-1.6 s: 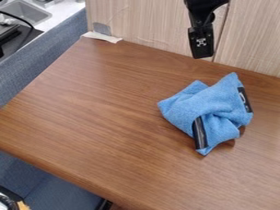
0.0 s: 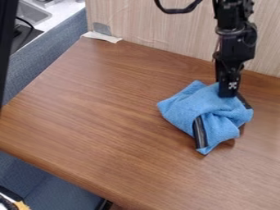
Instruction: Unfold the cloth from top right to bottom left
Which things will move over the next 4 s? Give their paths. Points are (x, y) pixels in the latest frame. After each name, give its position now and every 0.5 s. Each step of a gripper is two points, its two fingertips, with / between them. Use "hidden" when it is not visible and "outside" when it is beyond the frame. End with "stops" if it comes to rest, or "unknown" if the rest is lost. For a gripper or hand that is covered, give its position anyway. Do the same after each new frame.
blue cloth: (207, 113) (206, 112) (205, 109) (198, 110) (185, 119) (178, 121) (176, 121) (174, 121) (173, 121)
black robot gripper: (227, 96)/(227, 82) (226, 91)/(226, 85) (222, 77)/(222, 75) (186, 79)/(186, 77) (129, 103)/(130, 100) (110, 124)/(111, 121) (105, 130)/(106, 124) (108, 121)/(110, 108) (108, 101)/(109, 86)

